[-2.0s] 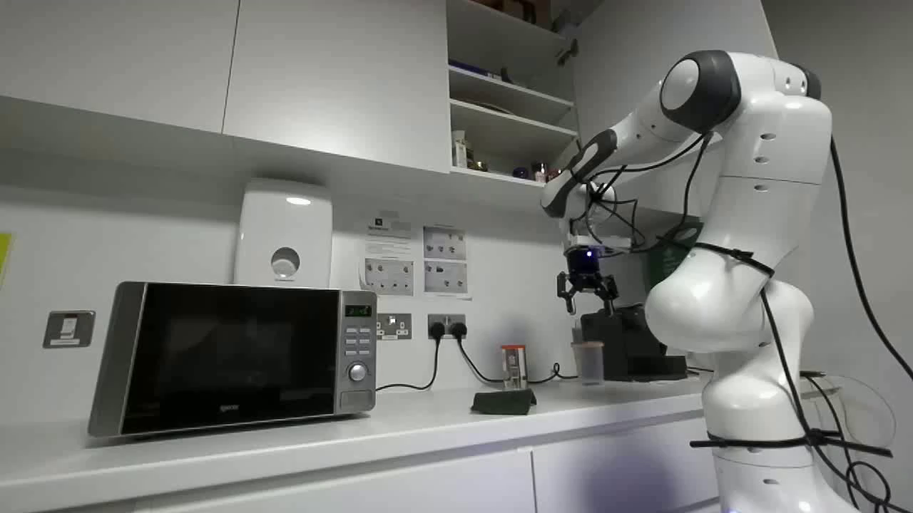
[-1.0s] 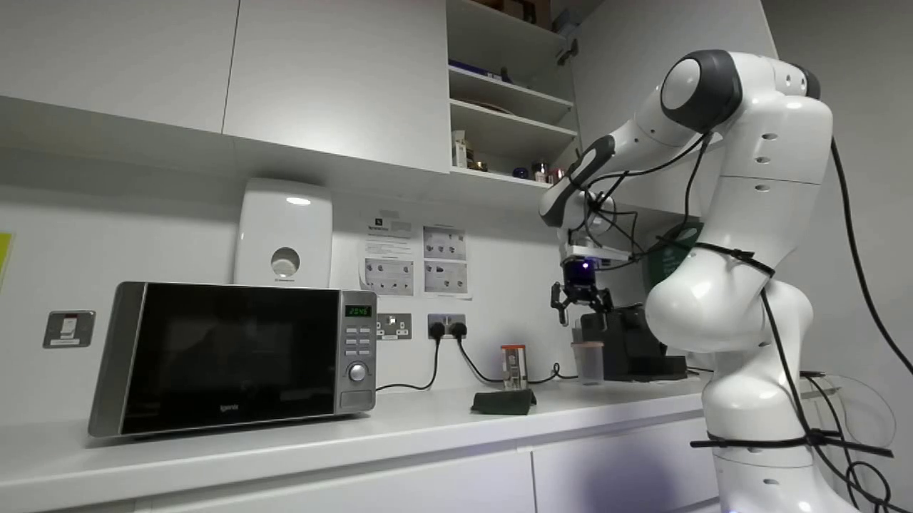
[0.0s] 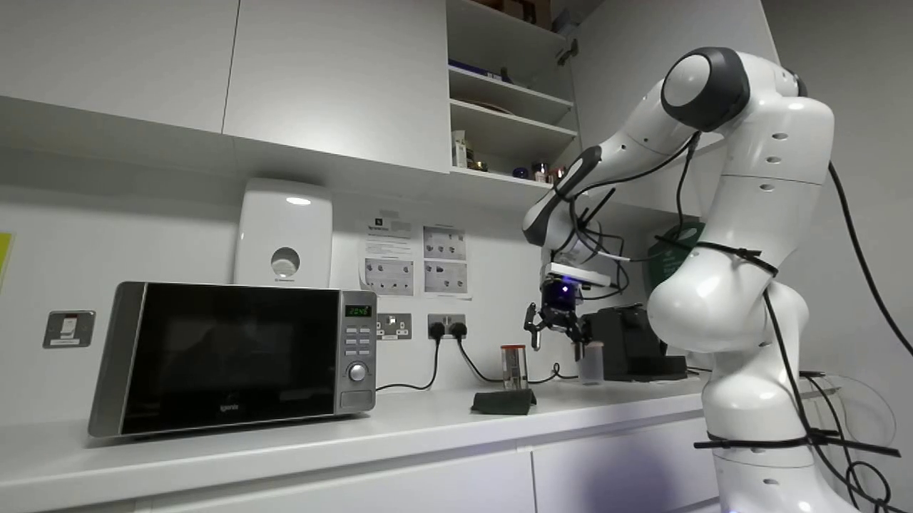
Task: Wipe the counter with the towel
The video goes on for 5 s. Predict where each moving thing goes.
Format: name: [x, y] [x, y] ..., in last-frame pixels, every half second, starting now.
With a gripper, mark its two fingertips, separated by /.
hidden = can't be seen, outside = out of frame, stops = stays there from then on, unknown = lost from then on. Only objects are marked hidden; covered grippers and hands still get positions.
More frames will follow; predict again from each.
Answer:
gripper: [577, 361]/[538, 351] [572, 370]/[533, 358] [573, 371]/[534, 359] [577, 386]/[538, 372] [571, 401]/[531, 386] [557, 400]/[519, 384] [544, 398]/[507, 379] [535, 398]/[497, 378] stops

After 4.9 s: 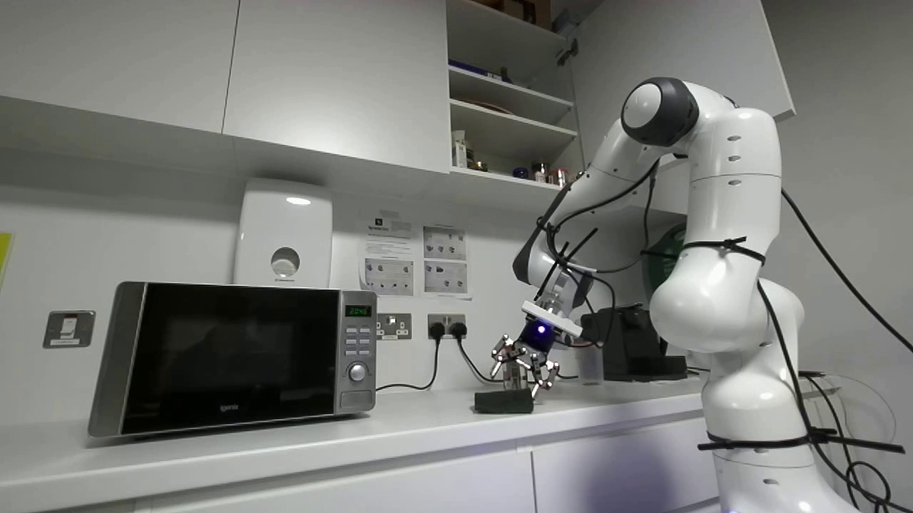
dark green towel: [504, 403] [509, 404] [514, 405] [527, 406] [568, 399] [567, 397] [574, 394] [580, 390] [568, 388] [537, 392] [494, 396]
gripper: [529, 400]/[494, 379] [520, 402]/[500, 390] [512, 399]/[511, 398] [540, 406]/[539, 405] [578, 392]/[576, 392] [570, 393]/[568, 393] [570, 397]/[568, 397] [589, 388]/[588, 388] [578, 382]/[577, 382] [544, 392]/[543, 392] [502, 396]/[501, 396]

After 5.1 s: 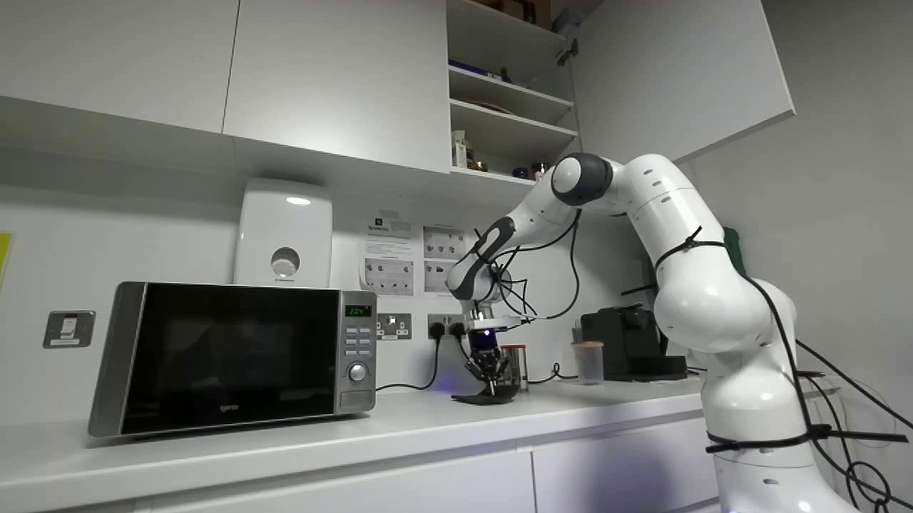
dark green towel: [488, 396] [462, 397] [461, 396] [448, 398] [436, 400] [428, 402] [424, 405] [457, 405] [486, 405] [536, 403] [588, 399]
gripper: [496, 396]/[495, 396] [468, 397]/[467, 397] [466, 396]/[465, 396] [462, 395]/[461, 396] [439, 399]/[438, 399] [420, 402]/[419, 402] [428, 403]/[427, 403] [460, 405]/[459, 405] [489, 404]/[488, 405] [538, 403]/[537, 403] [597, 400]/[596, 400]

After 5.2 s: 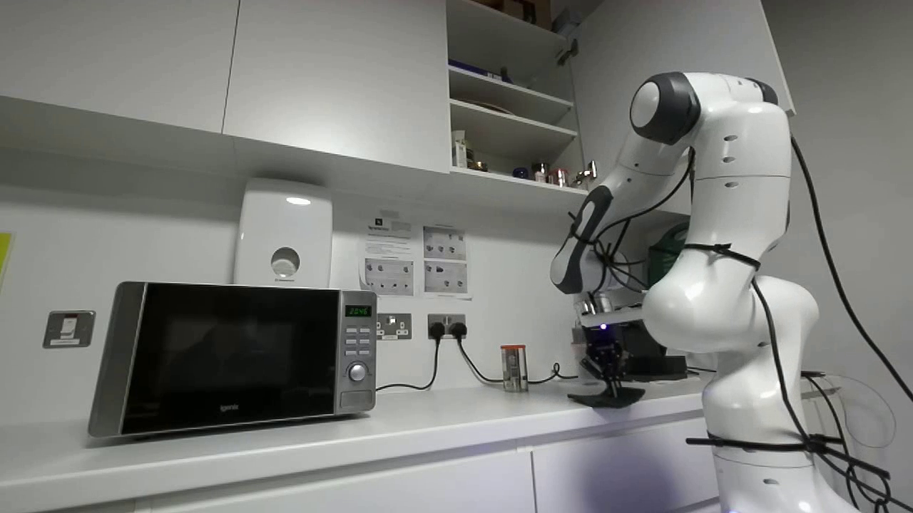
dark green towel: [609, 398] [614, 395] [581, 392] [533, 395] [481, 399] [449, 403] [470, 402] [521, 398] [541, 397] [549, 397] [504, 403]
gripper: [617, 398]/[616, 398] [627, 391]/[625, 391] [589, 388]/[588, 388] [542, 393]/[541, 394] [485, 395]/[484, 395] [454, 398]/[453, 399] [474, 401]/[473, 402] [528, 398]/[526, 398] [571, 392]/[570, 393] [558, 396]/[557, 396] [511, 401]/[510, 401]

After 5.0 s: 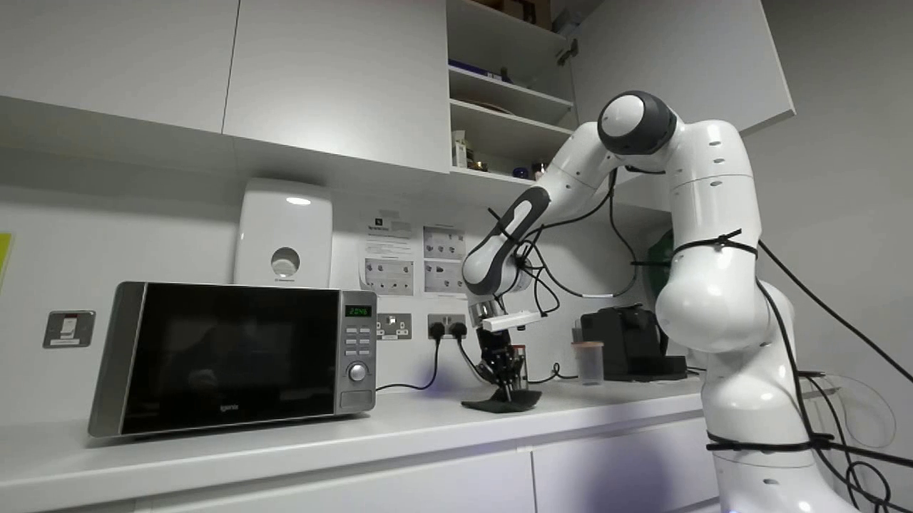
dark green towel: [504, 403] [489, 404] [475, 405] [509, 401] [544, 397] [569, 393] [574, 390] [570, 387] [559, 388] [536, 391] [496, 396]
gripper: [511, 401]/[510, 401] [465, 400]/[464, 401] [481, 404]/[480, 404] [532, 399]/[531, 399] [574, 396]/[573, 397] [570, 390]/[569, 391] [583, 393]/[581, 393] [579, 386]/[578, 386] [570, 382]/[569, 382] [551, 393]/[549, 394] [495, 394]/[494, 394]

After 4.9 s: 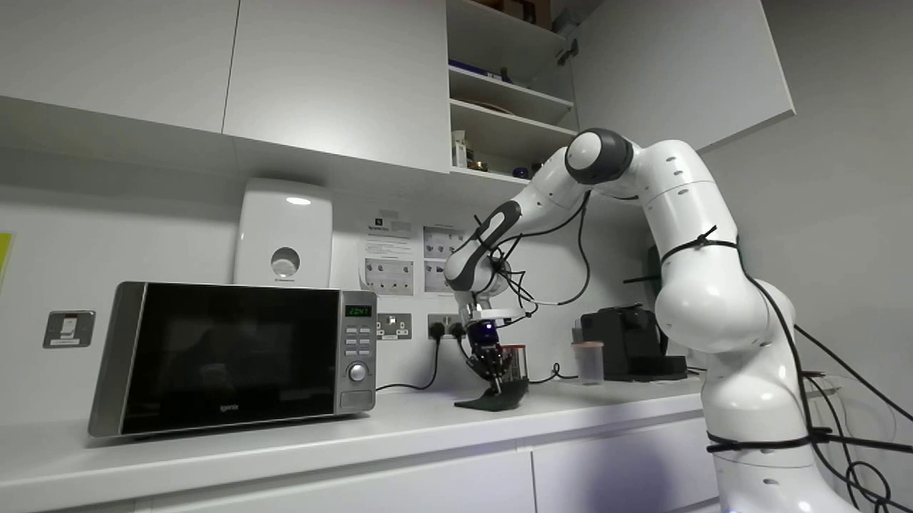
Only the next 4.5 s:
dark green towel: [496, 398] [492, 389] [487, 380] [483, 373] [487, 390] [486, 400] [493, 404] [505, 402] stops
gripper: [502, 395]/[501, 395] [471, 384]/[470, 384] [477, 370]/[476, 370] [481, 361]/[480, 360] [486, 382]/[485, 382] [492, 397]/[491, 396] [517, 401]/[496, 397] [548, 386]/[517, 393] [542, 370]/[513, 373] [540, 360]/[511, 362]

